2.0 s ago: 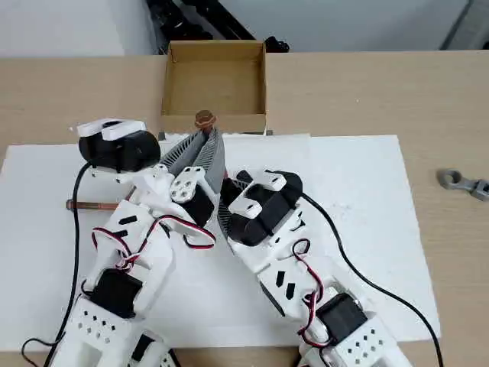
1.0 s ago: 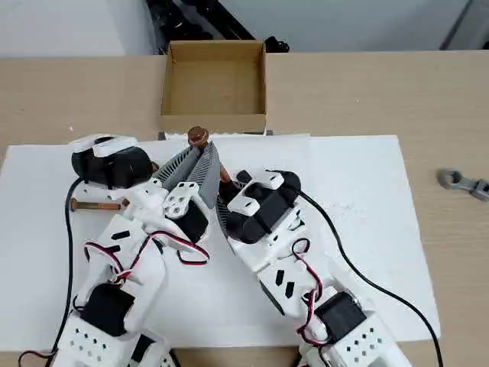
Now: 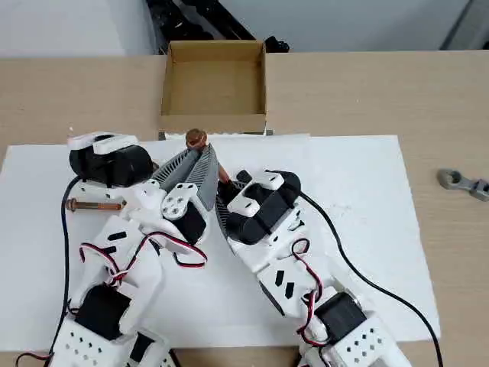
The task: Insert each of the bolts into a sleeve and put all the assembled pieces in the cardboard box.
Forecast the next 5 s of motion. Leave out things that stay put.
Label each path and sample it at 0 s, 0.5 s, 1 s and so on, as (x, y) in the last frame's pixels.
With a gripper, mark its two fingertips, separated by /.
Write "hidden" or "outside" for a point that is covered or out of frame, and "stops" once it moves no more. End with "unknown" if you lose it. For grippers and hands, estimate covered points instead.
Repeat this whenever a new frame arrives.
copper-colored bolt: (211, 160) (209, 160) (210, 161) (208, 163) (206, 165) (211, 160) (213, 157) (214, 155) (215, 157) (217, 160) (220, 170)
left gripper: (194, 148)/(210, 144) (192, 148)/(208, 144) (193, 151)/(209, 146) (191, 154)/(208, 150) (189, 156)/(206, 151) (195, 148)/(211, 145) (198, 143)/(214, 141) (200, 139)/(215, 137) (203, 141)/(216, 140) (205, 146)/(218, 144) (203, 153)/(226, 153)

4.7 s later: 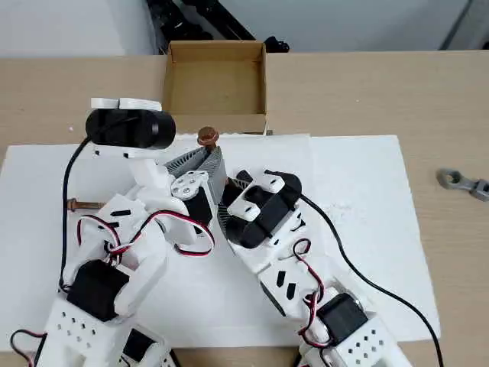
copper-colored bolt: (218, 161) (222, 175) (230, 186) (228, 158) (227, 126) (232, 98) (238, 70) (242, 86) (244, 89) stops
black sleeve: (231, 195) hidden hidden hidden hidden hidden hidden hidden hidden (248, 106) (248, 106)
left gripper: (206, 148)/(219, 146) (202, 156)/(231, 157) (193, 162)/(234, 165) (135, 165)/(175, 161) (94, 171)/(133, 162) (95, 183)/(136, 177) (96, 195)/(138, 191) (76, 199)/(119, 191) (61, 178)/(97, 167) (63, 186)/(96, 182) (67, 198)/(94, 190)
right gripper: (220, 200)/(235, 180) (221, 204)/(238, 188) (225, 208)/(242, 196) (223, 178)/(240, 169) (223, 144)/(240, 136) (228, 114)/(244, 107) (232, 83)/(249, 79) (231, 87)/(256, 82) (239, 88)/(263, 83) (265, 118)/(288, 111) (274, 135)/(297, 128)

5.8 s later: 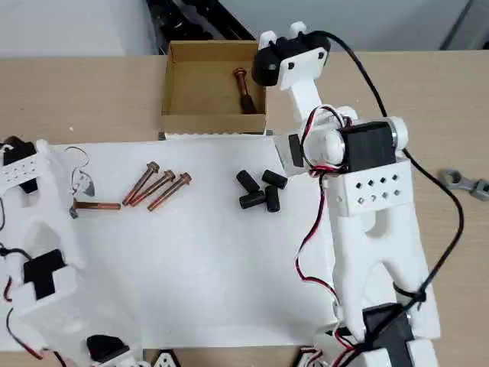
copper-colored bolt: (93, 206) (89, 204) (86, 202) (63, 175) (36, 187) (39, 190) stops
left gripper: (73, 216)/(89, 194) (73, 208)/(86, 192) (73, 201)/(82, 190) (50, 164)/(63, 157) (28, 172)/(44, 164) (32, 175)/(50, 167) stops
right gripper: (280, 154)/(304, 148) (280, 154)/(304, 148) (280, 154)/(304, 148) (275, 173)/(298, 165) (243, 184)/(264, 173) (237, 180)/(258, 170) (239, 185)/(258, 175) (241, 189)/(258, 179) (242, 190)/(258, 181) (242, 190)/(258, 181) (246, 188)/(262, 179)

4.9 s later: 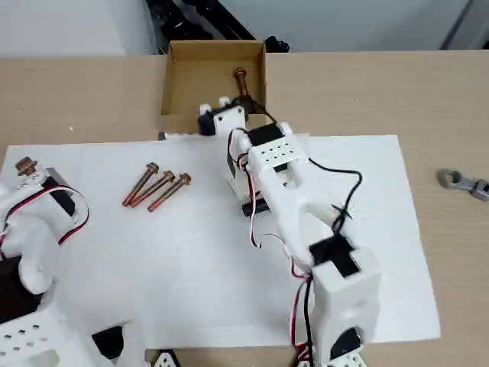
copper-colored bolt: (40, 190) (46, 190) (91, 164) (119, 131) (157, 119) (197, 119) (193, 127) (190, 143) (196, 141) (202, 139) (204, 144)
black sleeve: hidden (276, 164) (299, 222) (310, 199) (253, 209) (248, 199) (235, 191) (216, 190) (220, 190) (225, 190) (227, 190)
left gripper: (34, 175)/(51, 167) (39, 174)/(56, 167) (83, 149)/(98, 144) (108, 112)/(122, 108) (143, 102)/(159, 96) (180, 104)/(197, 98) (174, 114)/(194, 107) (170, 131)/(191, 123) (177, 128)/(198, 121) (184, 126)/(204, 119) (187, 130)/(206, 124)
right gripper: (242, 190)/(258, 181) (260, 180)/(277, 170) (289, 228)/(308, 218) (301, 206)/(320, 196) (244, 216)/(262, 204) (237, 203)/(256, 192) (224, 196)/(243, 183) (206, 197)/(225, 185) (210, 196)/(228, 182) (213, 194)/(232, 180) (215, 193)/(233, 179)

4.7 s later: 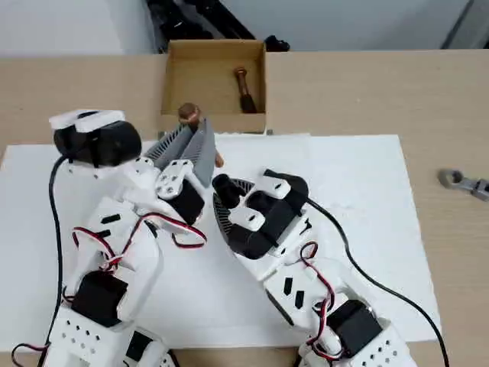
copper-colored bolt: (204, 138) (205, 148) (209, 152) (215, 161) (218, 179) hidden hidden (228, 68) (227, 71) hidden hidden
black sleeve: (227, 190) (227, 190) (228, 191) (231, 193) (234, 200) hidden hidden (227, 67) (224, 64) hidden hidden
left gripper: (186, 125)/(206, 118) (187, 133)/(206, 128) (193, 136)/(212, 132) (198, 144)/(221, 139) (183, 157)/(219, 153) (129, 156)/(148, 154) (96, 170)/(105, 169) (83, 186)/(91, 184) (86, 189)/(93, 187) stops
right gripper: (215, 193)/(233, 179) (215, 193)/(233, 179) (215, 194)/(234, 179) (219, 197)/(236, 180) (224, 200)/(242, 180) (235, 181)/(253, 168) (230, 127)/(247, 119) (220, 77)/(236, 71) (218, 74)/(234, 69) (217, 81)/(242, 74) (239, 86)/(264, 80)

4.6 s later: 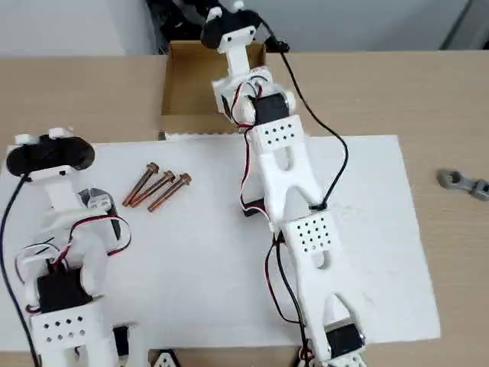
left gripper: (86, 190)/(94, 189) (86, 190)/(94, 189) (86, 190)/(94, 189) (89, 196)/(97, 195) (91, 200)/(99, 199) (91, 200)/(99, 199) (99, 190)/(112, 189) (109, 178)/(129, 177) (129, 163)/(150, 164) (137, 166)/(155, 171) (138, 172)/(155, 184)
right gripper: (217, 83)/(244, 76) (245, 87)/(269, 81) (284, 104)/(305, 100) (318, 156)/(332, 153) (337, 212)/(345, 211) (347, 245)/(353, 244) (345, 253)/(352, 251) (342, 254)/(349, 252) (336, 239)/(343, 237) (335, 234)/(342, 232) (335, 234)/(342, 232)

